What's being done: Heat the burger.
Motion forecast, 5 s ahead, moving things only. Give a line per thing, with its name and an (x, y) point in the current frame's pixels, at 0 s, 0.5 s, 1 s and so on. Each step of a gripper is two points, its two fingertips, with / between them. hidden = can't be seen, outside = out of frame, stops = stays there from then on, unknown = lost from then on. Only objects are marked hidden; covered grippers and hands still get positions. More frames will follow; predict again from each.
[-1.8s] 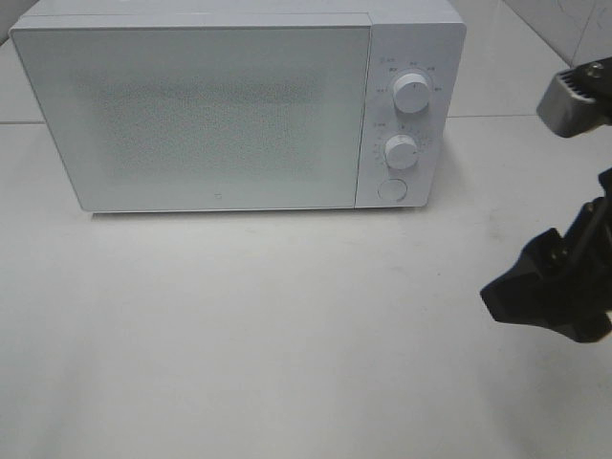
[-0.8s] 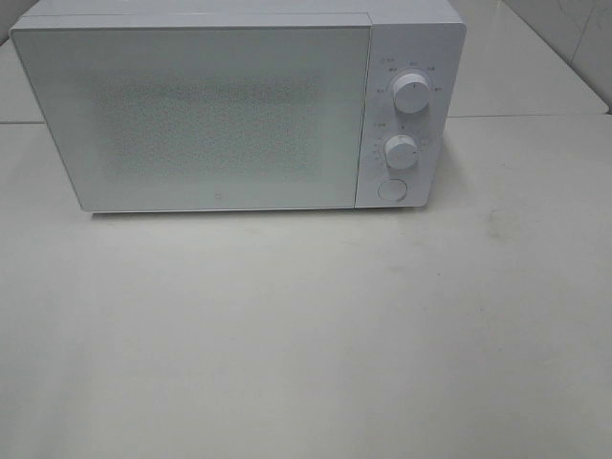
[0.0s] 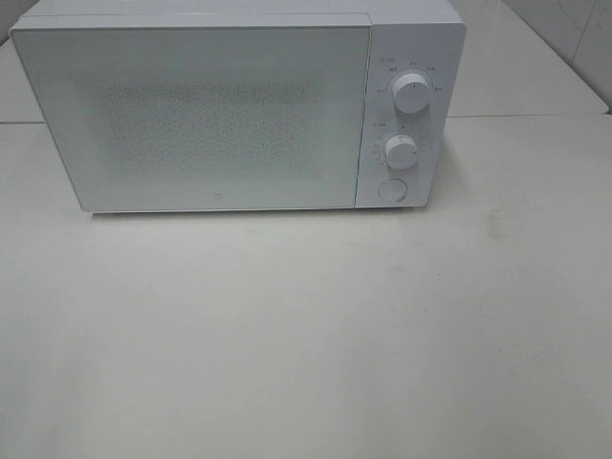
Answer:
black gripper: outside outside outside outside outside (548, 96)/(606, 84) (521, 118)/(601, 112) (468, 161)/(548, 157) (410, 186)/(487, 183) (389, 187)/(464, 186) (392, 176)/(444, 177)

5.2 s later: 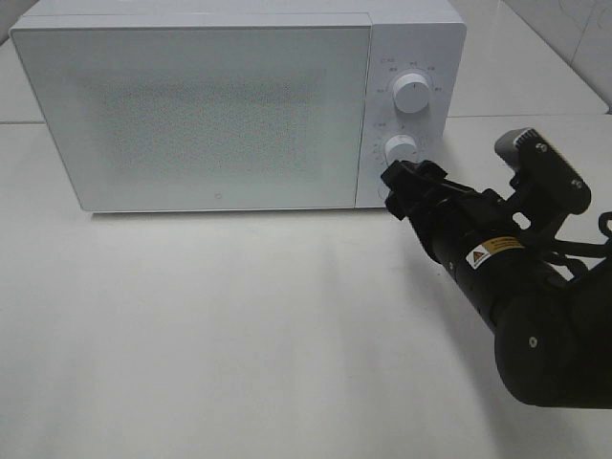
white microwave door: (205, 117) (205, 117) (205, 117) (205, 117) (205, 117) (205, 117) (205, 117) (205, 117) (188, 150) (158, 186) (143, 195)
black gripper: (395, 170)/(432, 172) (419, 183)/(427, 181) (417, 191)/(424, 189) (416, 199)/(421, 197) (414, 207)/(419, 205) (402, 197)/(407, 195) (394, 191)/(399, 189) (390, 189)/(395, 187) (389, 188)/(394, 186) (388, 187)/(393, 186) (392, 191)/(397, 189)

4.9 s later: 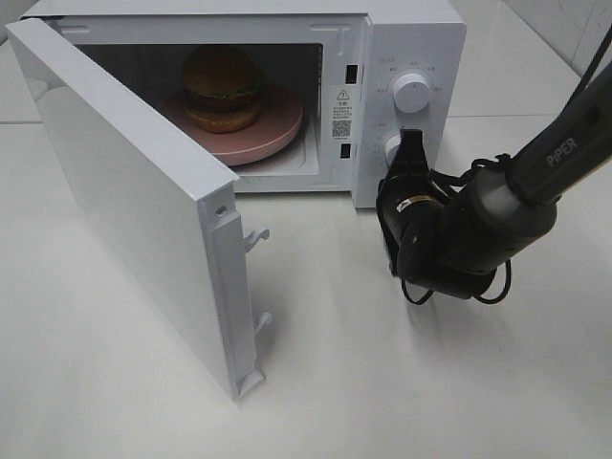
black gripper: (390, 189)/(395, 187) (402, 196)/(406, 193) (406, 214)/(411, 211) (398, 239)/(404, 234) (390, 252)/(396, 249) (411, 273)/(419, 269) (434, 277)/(439, 269) (446, 269)/(445, 256) (440, 258)/(436, 233) (422, 245)/(416, 205) (395, 227)/(384, 168)

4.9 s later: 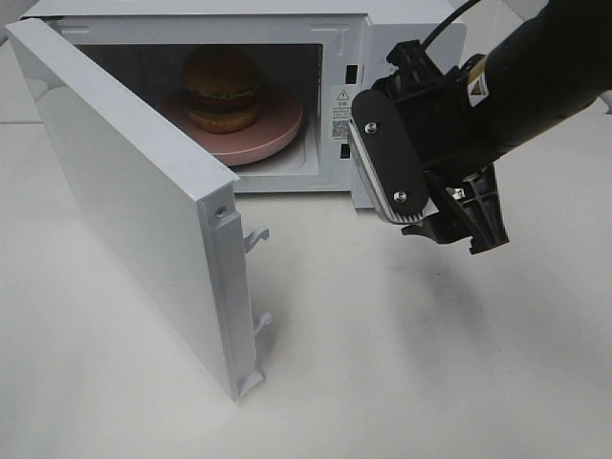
pink plate: (229, 123) (229, 123) (229, 123) (229, 123) (229, 123) (229, 123) (229, 123) (232, 126) (236, 129) (237, 136) (236, 148)
burger: (222, 89) (222, 89) (222, 89) (222, 89) (222, 89) (222, 89) (222, 89) (225, 91) (230, 94) (231, 101) (228, 114)
black gripper: (403, 230)/(392, 172) (362, 211)/(351, 153) (322, 192)/(311, 134) (298, 183)/(287, 129) (278, 177)/(269, 128) (264, 176)/(257, 132) (252, 172)/(247, 139) (248, 167)/(246, 153) (249, 168)/(247, 158) (255, 176)/(253, 166) (264, 188)/(262, 178)

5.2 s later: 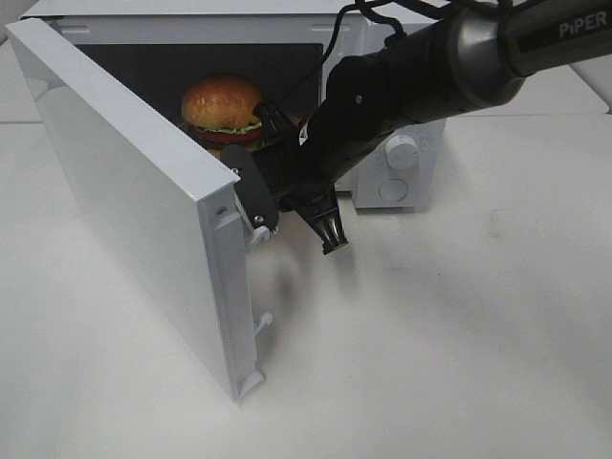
pink plate: (234, 154) (239, 163) (256, 175) (296, 193) (339, 201) (392, 208) (484, 208) (586, 214) (610, 195) (610, 263) (610, 308)
burger: (225, 121) (227, 131) (245, 140) (287, 148) (326, 145) (378, 146) (471, 143) (576, 153) (610, 138) hidden hidden
black gripper: (268, 193)/(266, 184) (282, 201)/(281, 191) (306, 213)/(304, 204) (351, 236)/(349, 226) (399, 261)/(395, 253) (449, 288)/(441, 270) (534, 295)/(527, 272) (607, 301)/(607, 281) outside (610, 316)/(610, 301) (608, 341)/(605, 326)

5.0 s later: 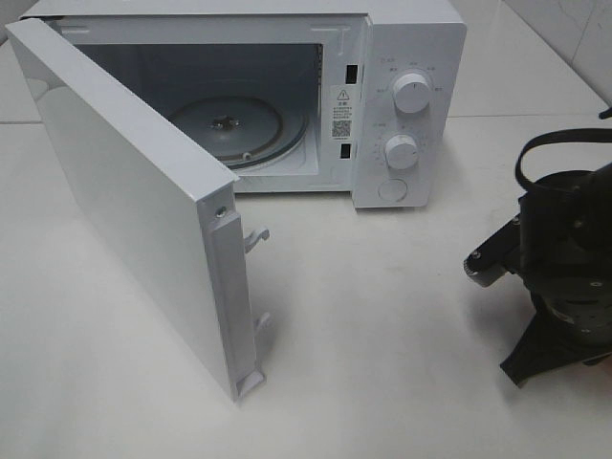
black gripper: (607, 342)/(604, 328) (591, 348)/(597, 329) (563, 342)/(590, 320) (559, 314)/(597, 291) (589, 313)/(608, 286) outside outside outside outside outside outside

